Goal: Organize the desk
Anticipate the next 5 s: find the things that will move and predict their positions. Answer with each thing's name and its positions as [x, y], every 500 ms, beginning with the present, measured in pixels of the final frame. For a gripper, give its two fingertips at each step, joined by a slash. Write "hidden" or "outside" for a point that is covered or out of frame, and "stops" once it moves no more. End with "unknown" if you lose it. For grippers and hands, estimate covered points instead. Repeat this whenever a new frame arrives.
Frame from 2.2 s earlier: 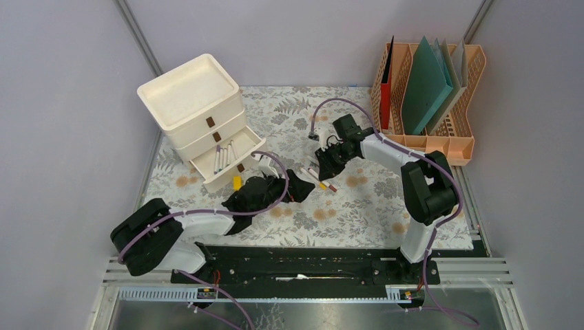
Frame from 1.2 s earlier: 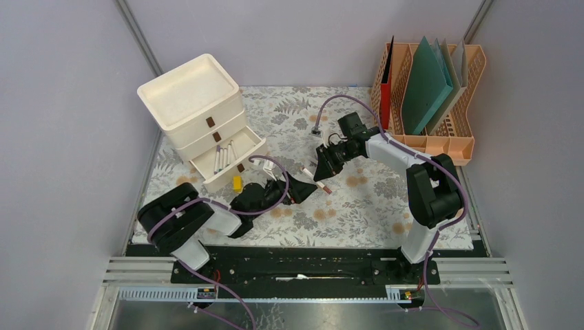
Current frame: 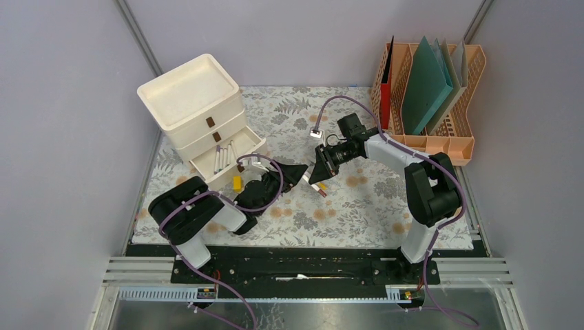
white marker with brown cap: [314, 185] [313, 189] hidden hidden hidden [232, 153] stops
robot's left gripper: [300, 169]/[306, 164] [308, 169]/[308, 169] [276, 147]/[278, 147] [227, 135]/[228, 135] [225, 133]/[244, 135] [238, 147]/[260, 146] [261, 121]/[285, 118] [276, 95]/[309, 102] [279, 144]/[302, 155] [285, 164]/[304, 171] [286, 169]/[300, 173]
robot's right gripper: [309, 182]/[310, 181] [310, 184]/[311, 182] [316, 178]/[322, 167] [318, 180]/[323, 168] [319, 179]/[325, 168] [323, 177]/[331, 166] [332, 170]/[341, 161] [335, 165]/[344, 153] [332, 168]/[341, 151] [339, 176]/[349, 158] [332, 183]/[342, 164]

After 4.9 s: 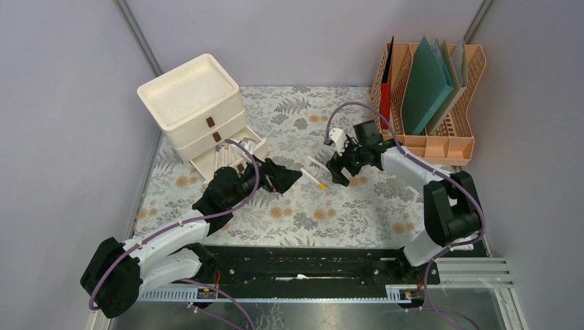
robot's left gripper: [286, 167]/[301, 172] [284, 173]/[297, 175] [281, 173]/[294, 174] [285, 178]/[297, 177] [287, 175]/[299, 169] [295, 166]/[307, 159] [307, 158]/[308, 158] [297, 161]/[297, 161] [250, 136]/[251, 136] [219, 122]/[227, 126] [218, 118]/[243, 126]
robot's right gripper: [333, 181]/[344, 162] [333, 177]/[343, 164] [324, 169]/[328, 164] [327, 167]/[327, 167] [323, 166]/[323, 166] [313, 169]/[313, 169] [313, 170]/[313, 170] [313, 177]/[315, 171] stops

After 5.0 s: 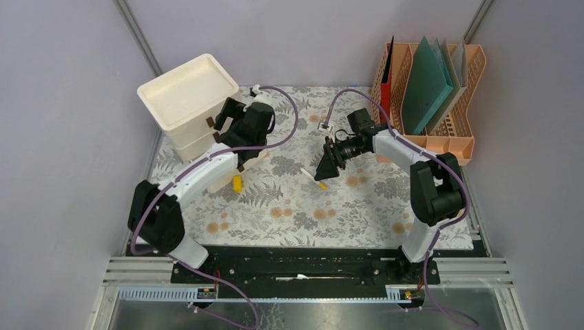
white marker with yellow cap: [313, 179] [313, 179] [313, 179] [313, 179] [313, 179] [312, 178] [309, 174] [307, 175] [304, 176] [301, 177] hidden
robot's left gripper: [218, 118]/[243, 126] [260, 137]/[283, 140] [259, 152]/[279, 151] [246, 157]/[267, 153] [244, 157]/[266, 154] [259, 169]/[276, 166] [270, 172]/[282, 168] [285, 176]/[292, 172] [302, 174]/[303, 174] [287, 166]/[287, 166] [233, 134]/[233, 134]
robot's right gripper: [314, 179]/[316, 172] [315, 179]/[317, 172] [310, 180]/[317, 169] [310, 188]/[316, 178] [313, 182]/[315, 178] [314, 179]/[314, 179] [311, 176]/[311, 176] [303, 178]/[303, 178] [304, 179]/[304, 179] [304, 181]/[305, 176] [305, 180]/[307, 173]

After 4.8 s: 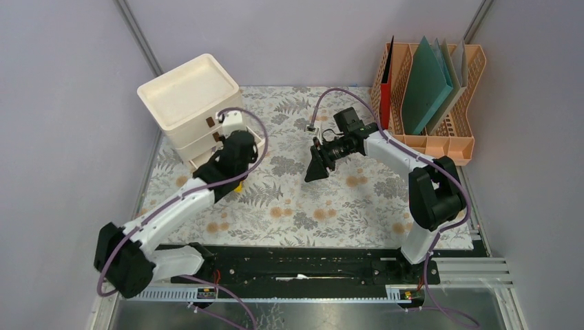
cream drawer with brown handle: [226, 155] [226, 155] [226, 155] [226, 155] [226, 155] [224, 152] [214, 142] [210, 138] stops
robot's left gripper: [245, 141]/[245, 141] [223, 139]/[232, 142] [223, 135]/[242, 137] [238, 148]/[259, 151] [248, 158]/[264, 162] [245, 170]/[245, 170] [225, 146]/[239, 150] [229, 134]/[248, 137] [239, 150]/[239, 150] [228, 144]/[240, 147] [253, 127]/[277, 132]
robot's right gripper: [305, 180]/[307, 173] [306, 179]/[309, 171] [307, 178]/[309, 171] [307, 179]/[309, 171] [308, 179]/[310, 171] [308, 179]/[311, 171] [310, 177]/[312, 169] [312, 175]/[314, 167] [313, 175]/[315, 167] [314, 174]/[316, 165] [330, 167]/[339, 147]

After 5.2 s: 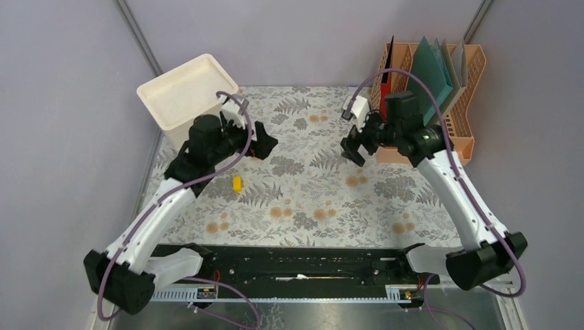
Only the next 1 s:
robot's left gripper: [254, 132]/[277, 140] [240, 148]/[264, 158] [225, 96]/[254, 106]
robot's right gripper: [342, 153]/[356, 128] [406, 108]/[437, 96] [405, 94]/[436, 88]

